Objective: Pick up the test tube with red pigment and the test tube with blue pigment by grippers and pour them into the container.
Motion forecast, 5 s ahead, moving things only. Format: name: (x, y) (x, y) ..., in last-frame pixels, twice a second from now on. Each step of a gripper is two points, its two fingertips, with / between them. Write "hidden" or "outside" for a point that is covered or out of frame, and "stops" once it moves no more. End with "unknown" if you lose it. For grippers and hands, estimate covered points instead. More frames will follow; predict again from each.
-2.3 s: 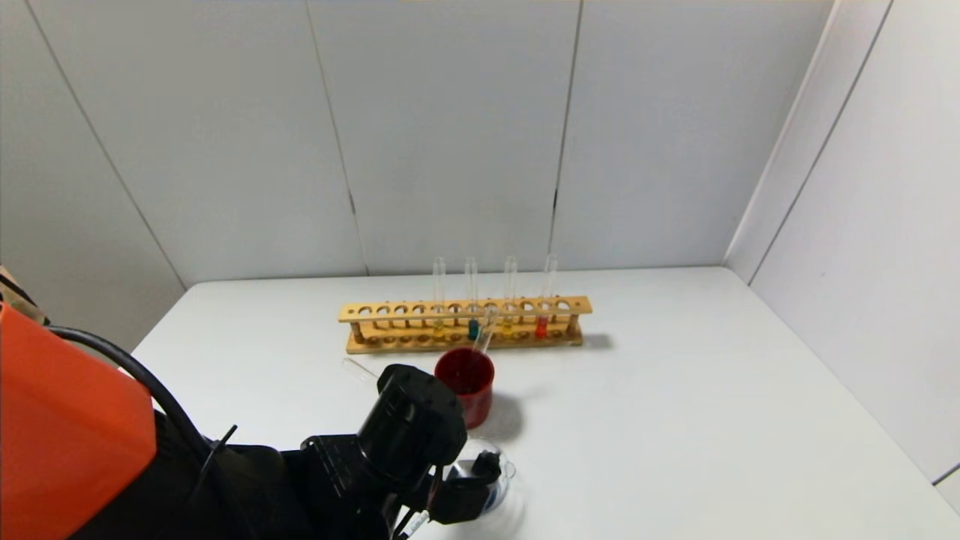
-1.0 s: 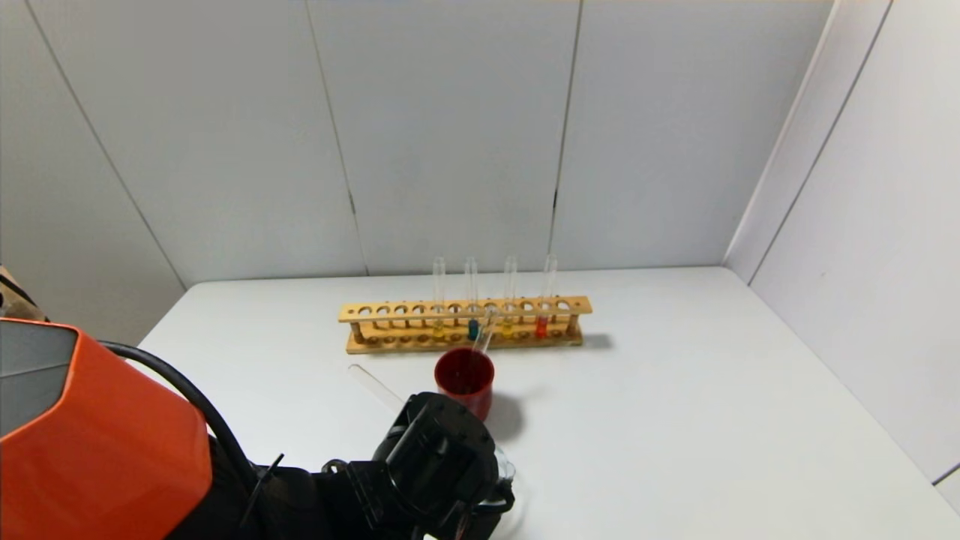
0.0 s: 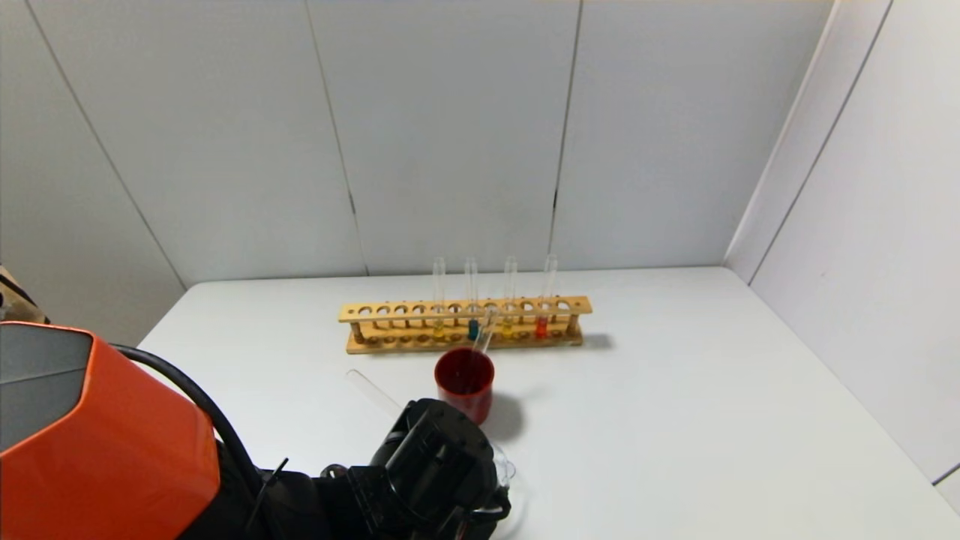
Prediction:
clear test tube with blue pigment: (408, 415) (408, 409) (410, 407) (410, 407) (411, 405) (421, 395) (430, 345) (442, 330) (454, 314) (459, 325) (463, 337)
robot's left gripper: (417, 422)/(411, 432) (414, 416)/(407, 425) (416, 415)/(409, 425) (417, 414)/(409, 424) (418, 414)/(410, 424) (430, 403)/(428, 414) (414, 354)/(423, 365) (404, 288)/(418, 293) (455, 292)/(468, 295) (456, 307)/(467, 310) (460, 319)/(470, 322)

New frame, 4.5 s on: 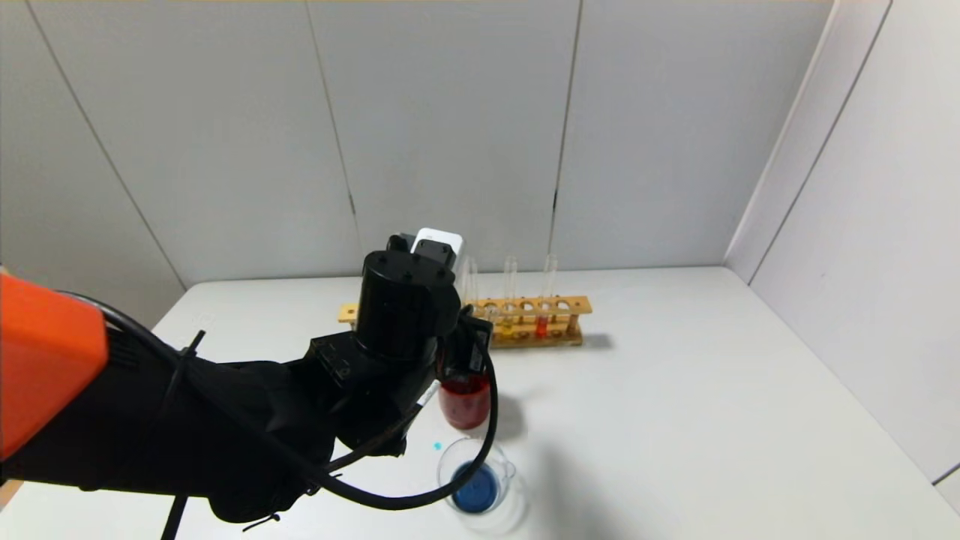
clear test tube with blue pigment: (459, 324) (463, 337) (466, 349) (470, 356) stops
robot's left gripper: (456, 307)/(467, 310) (460, 318)/(471, 321) (459, 329)/(469, 332) (454, 335)/(477, 342) (432, 324)/(496, 343) (314, 239)/(399, 258) outside/(56, 246) outside outside outside outside

